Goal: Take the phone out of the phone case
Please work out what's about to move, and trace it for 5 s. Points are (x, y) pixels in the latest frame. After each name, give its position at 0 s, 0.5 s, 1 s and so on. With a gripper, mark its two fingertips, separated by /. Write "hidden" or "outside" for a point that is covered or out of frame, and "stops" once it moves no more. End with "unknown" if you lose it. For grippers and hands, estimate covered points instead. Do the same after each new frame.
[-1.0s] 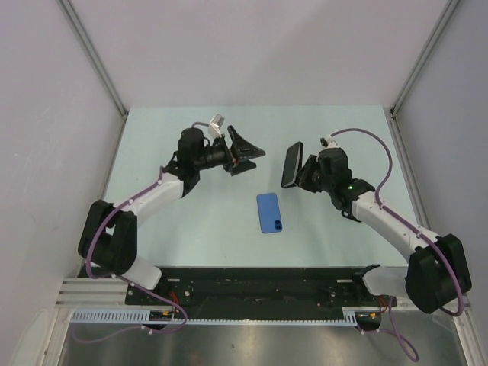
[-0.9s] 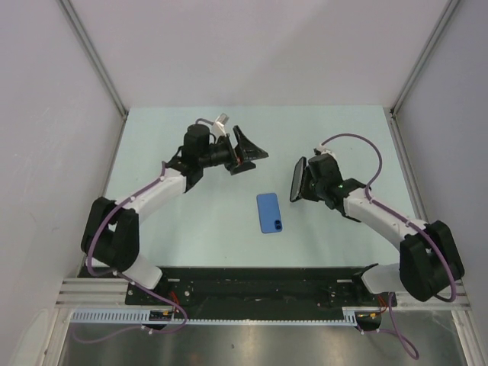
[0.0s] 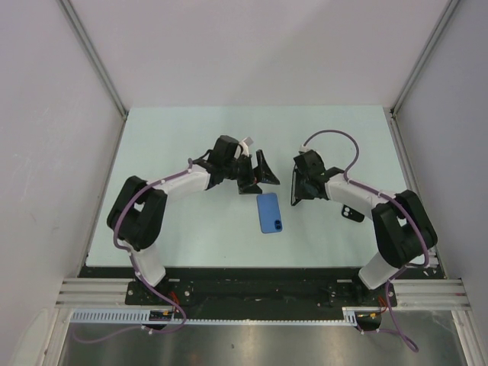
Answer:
white phone: (294, 185) (290, 181) (288, 179) (287, 179) (284, 180) (283, 180) (282, 181) (281, 181) (280, 182) (278, 182) (275, 183)
black phone case: (295, 185) (291, 181) (289, 179) (288, 179) (286, 180) (285, 180) (284, 181) stops
robot's left gripper: (262, 191)/(279, 183) (264, 195)/(280, 187) (271, 179)/(288, 172) (271, 181)/(288, 175) (274, 179)/(289, 175) (276, 178)/(290, 176) (275, 180)/(287, 177) (272, 183)/(285, 180) (268, 181)/(282, 180) (268, 181)/(280, 180) (264, 177)/(275, 177)
robot's right gripper: (298, 196)/(300, 196) (293, 191)/(295, 191) (293, 190)/(295, 190) (289, 190)/(291, 190) (288, 190)/(290, 190) (288, 190)/(290, 190) (286, 191)/(288, 191) (285, 192)/(287, 192) (283, 193)/(285, 193) stops

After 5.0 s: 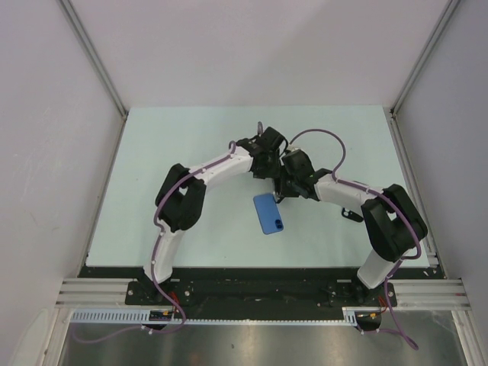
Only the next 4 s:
white phone: (275, 183) (267, 184) (265, 185) (269, 182) (283, 177) stops
black phone case: (281, 183) (289, 183) (298, 182) (314, 178) (330, 172) (326, 178) stops
blue phone: (268, 213) (264, 216) (261, 218) stops
robot's left gripper: (264, 177)/(274, 177) (257, 179)/(266, 179) (261, 185)/(267, 184) (264, 182)/(264, 182) (283, 169)/(283, 169) (285, 168)/(289, 166) (265, 166)/(285, 160) (239, 173)/(260, 169) (216, 190)/(235, 186)
robot's right gripper: (280, 193)/(282, 193) (277, 194)/(279, 194) (293, 194)/(295, 194) (311, 194)/(313, 195) (331, 179)/(332, 180) (330, 179)/(346, 192) (345, 177)/(366, 192) (338, 191)/(363, 203) (339, 196)/(365, 206)

